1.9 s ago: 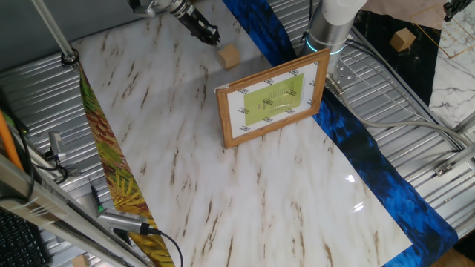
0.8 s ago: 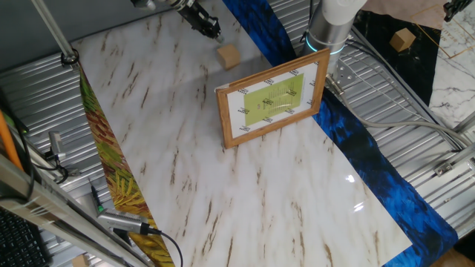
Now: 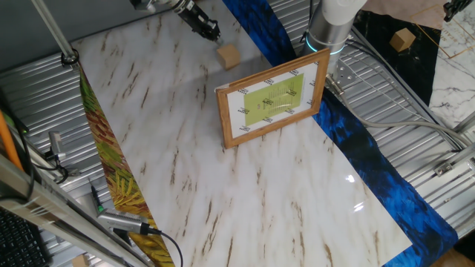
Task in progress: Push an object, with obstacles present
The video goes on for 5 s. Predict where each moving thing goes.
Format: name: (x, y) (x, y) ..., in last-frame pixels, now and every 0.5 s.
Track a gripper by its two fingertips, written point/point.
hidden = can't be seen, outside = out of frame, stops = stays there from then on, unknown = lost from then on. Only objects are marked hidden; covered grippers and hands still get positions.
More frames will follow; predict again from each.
black robot gripper: (220, 45)/(223, 43) (220, 52)/(222, 50) (220, 55)/(222, 54) (220, 55)/(222, 54) (219, 53)/(221, 52) (220, 51)/(222, 49) stops

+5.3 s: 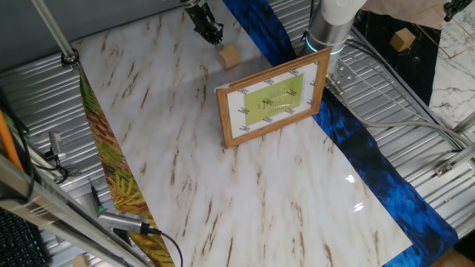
black robot gripper: (220, 49)/(222, 47) (219, 53)/(221, 51) (219, 51)/(222, 50) (220, 50)/(222, 49) (220, 49)/(223, 47) (222, 41)/(224, 40) (222, 44)/(224, 43) (221, 47)/(224, 45) (220, 56)/(222, 55) (219, 59)/(221, 58) (219, 66)/(221, 65)

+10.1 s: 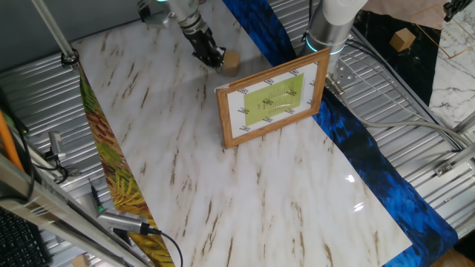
black robot gripper: (219, 74)/(221, 73) (218, 69)/(220, 67) (218, 64)/(220, 62) (218, 57)/(220, 55) (218, 56)/(220, 55) (218, 59)/(220, 58) (218, 62)/(220, 61) (218, 60)/(220, 59) (219, 65)/(221, 64) (219, 65)/(221, 63) (219, 60)/(221, 58)

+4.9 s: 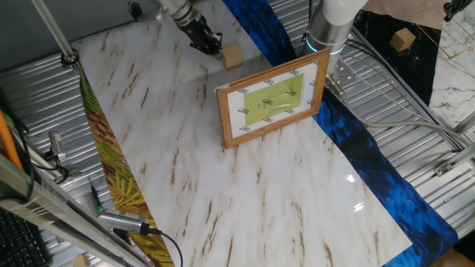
black robot gripper: (219, 60)/(221, 59) (219, 58)/(221, 56) (220, 65)/(222, 63) (220, 72)/(223, 70) (220, 72)/(223, 70) (220, 70)/(223, 68) (220, 75)/(223, 73) (220, 71)/(223, 69) (219, 54)/(222, 52) (219, 50)/(221, 47) (219, 59)/(221, 56)

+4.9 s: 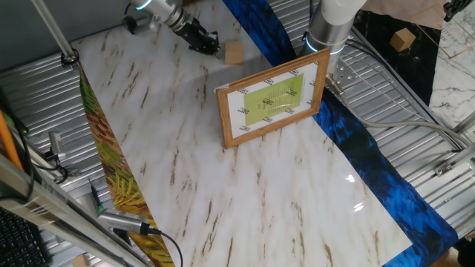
black robot gripper: (219, 59)/(221, 56) (218, 59)/(220, 56) (219, 58)/(221, 56) (219, 57)/(221, 55) (220, 49)/(222, 47) (217, 50)/(225, 47) (213, 56)/(227, 52) (211, 55)/(228, 51) (213, 51)/(231, 47) stops

